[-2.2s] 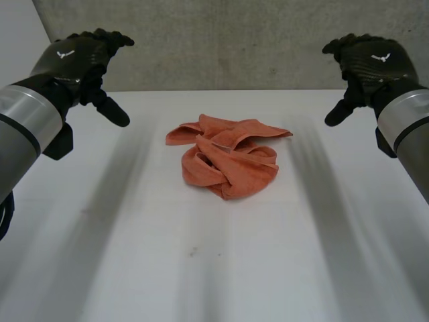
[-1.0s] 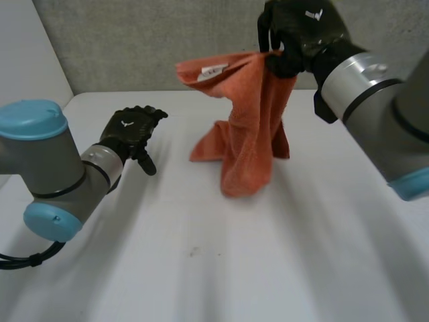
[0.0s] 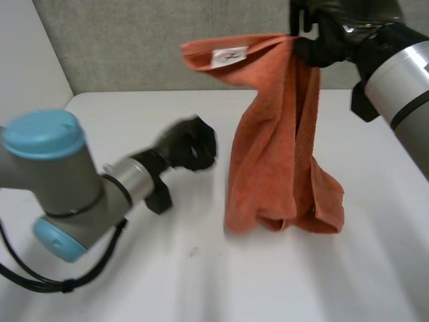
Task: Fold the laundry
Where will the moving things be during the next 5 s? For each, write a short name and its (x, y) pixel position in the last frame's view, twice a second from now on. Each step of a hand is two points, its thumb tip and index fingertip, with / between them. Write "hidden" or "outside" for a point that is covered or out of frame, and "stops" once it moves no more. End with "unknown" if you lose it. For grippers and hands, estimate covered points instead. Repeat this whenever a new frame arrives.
orange towel: (278, 138) (295, 146) (289, 131) (269, 149) (247, 177) (225, 205) (225, 201) (225, 196) (224, 167) (222, 83) (225, 167)
left robot hand: (204, 163)/(213, 153) (216, 207)/(229, 159) (250, 234)/(260, 175) (231, 227)/(241, 169) (199, 214)/(211, 158) (166, 201)/(182, 148) (171, 200)/(182, 159) (175, 199)/(182, 171) (168, 170)/(171, 151) (130, 83)/(132, 63) (141, 183)/(144, 167)
right robot hand: (297, 47)/(294, 34) (303, 48)/(301, 37) (295, 19)/(292, 9) (295, 52)/(290, 30) (297, 101)/(290, 65) (298, 151)/(289, 100) (292, 155)/(282, 117) (285, 160)/(275, 134) (283, 142)/(273, 124) (294, 87)/(287, 58) (297, 197)/(285, 163)

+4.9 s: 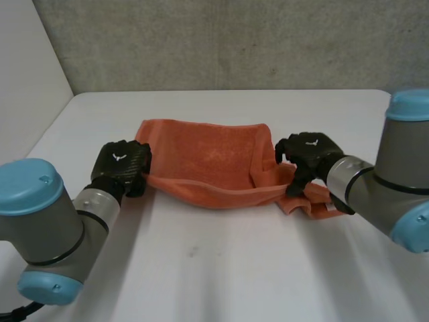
orange towel: (225, 166) (226, 170) (225, 171) (225, 172) (228, 173) (236, 172) (242, 162) (233, 154) (218, 46) (224, 158) (235, 193)
left robot hand: (143, 184)/(147, 168) (129, 178)/(132, 163) (131, 189)/(133, 164) (133, 199)/(134, 165) (134, 217)/(139, 183) (130, 197)/(135, 181) (112, 151)/(116, 136) (98, 111)/(103, 97) (90, 67)/(95, 50) (113, 190)/(119, 174) (99, 181)/(109, 164)
right robot hand: (290, 193)/(279, 161) (326, 213)/(311, 173) (333, 198)/(323, 172) (339, 184)/(335, 172) (351, 181)/(348, 169) (361, 170)/(359, 158) (369, 134)/(365, 121) (362, 107)/(355, 94) (365, 62)/(359, 42) (335, 191)/(323, 173) (365, 192)/(347, 174)

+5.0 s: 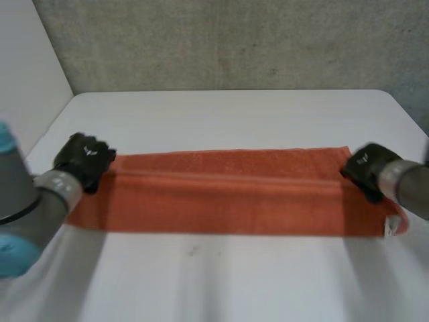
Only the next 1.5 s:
orange towel: (235, 193) (231, 174) (238, 177) (238, 177)
left robot hand: (99, 181)/(109, 164) (127, 144)/(135, 129) (119, 178)/(141, 125) (126, 198)/(142, 139)
right robot hand: (365, 192)/(347, 174) (320, 148)/(312, 131) (353, 168)/(343, 116) (366, 198)/(358, 172)

